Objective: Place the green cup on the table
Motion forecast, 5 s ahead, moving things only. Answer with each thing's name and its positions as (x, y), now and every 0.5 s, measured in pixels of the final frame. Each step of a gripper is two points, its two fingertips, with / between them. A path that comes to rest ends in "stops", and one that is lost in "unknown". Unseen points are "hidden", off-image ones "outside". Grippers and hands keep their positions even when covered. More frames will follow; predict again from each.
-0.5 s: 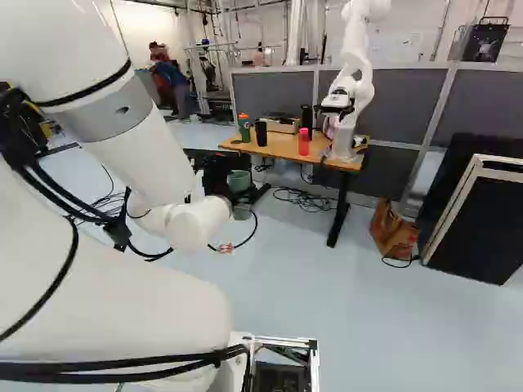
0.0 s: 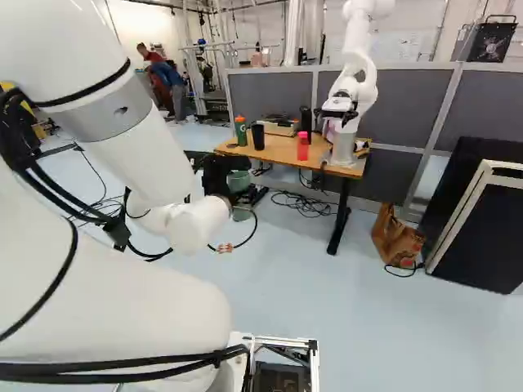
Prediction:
green cup: (240, 194) (240, 194) (240, 194) (240, 194) (243, 187) (247, 180) (251, 173) (260, 167) (269, 164) (271, 167) (272, 168)
black two-finger gripper: (255, 190)/(230, 183) (255, 190)/(230, 183) (255, 190)/(230, 183) (255, 190)/(230, 183) (258, 183)/(233, 176) (260, 176)/(237, 170) (264, 169)/(242, 163) (272, 164)/(251, 159) (280, 162)/(261, 157) (283, 165)/(262, 160) (289, 168)/(259, 161)

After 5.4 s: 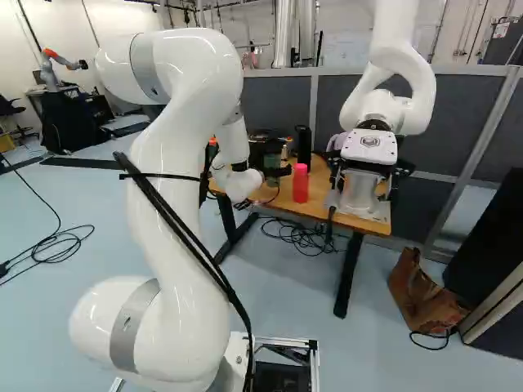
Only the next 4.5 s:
black two-finger gripper: (289, 169)/(258, 161) (289, 167)/(257, 159) (288, 167)/(255, 159) (283, 171)/(249, 162) (279, 175)/(245, 165) (276, 177)/(241, 167) (274, 179)/(237, 169) (270, 184)/(232, 174) (266, 189)/(227, 178) (265, 192)/(224, 180)

